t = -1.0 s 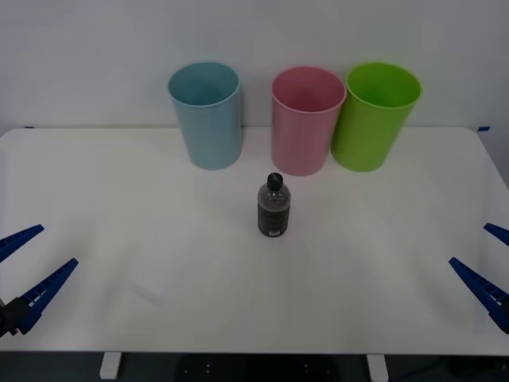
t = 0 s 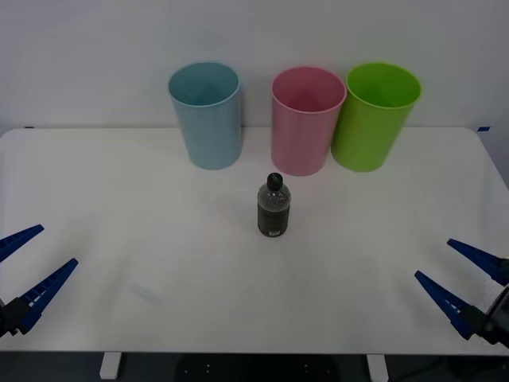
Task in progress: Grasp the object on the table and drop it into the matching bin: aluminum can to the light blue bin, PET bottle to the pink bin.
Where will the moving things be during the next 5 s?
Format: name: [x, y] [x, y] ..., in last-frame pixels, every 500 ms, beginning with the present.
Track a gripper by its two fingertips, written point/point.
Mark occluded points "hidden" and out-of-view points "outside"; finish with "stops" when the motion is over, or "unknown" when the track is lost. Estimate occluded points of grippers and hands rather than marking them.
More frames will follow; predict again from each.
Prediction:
PET bottle with black label: [274, 207] [274, 207] [274, 207] [274, 207] [274, 207] [274, 207] [274, 207] [274, 207] [283, 195] [293, 183] [304, 165]
robot's right gripper: [418, 273]/[447, 243] [381, 266]/[409, 236] [352, 254]/[382, 225] [322, 237]/[351, 210] [294, 231]/[324, 204] [276, 227]/[305, 200] [259, 217]/[288, 191] [255, 214]/[280, 192] [265, 204]/[270, 199] [270, 195]/[276, 190] [289, 167]/[294, 162]

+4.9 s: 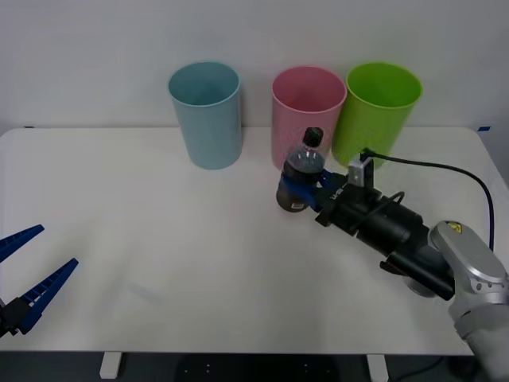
PET bottle with black label: [301, 172] [319, 123] [329, 68] [328, 32] [320, 27] [319, 29] hidden hidden hidden hidden hidden
robot's right gripper: [287, 173]/[292, 168] [303, 128]/[308, 125] [312, 71]/[318, 67] [312, 29]/[318, 26] [306, 29]/[313, 26] [302, 31]/[316, 25] [289, 38]/[327, 20] [302, 57]/[340, 36] [321, 100]/[357, 74] [341, 155]/[375, 124] [364, 213]/[394, 171]

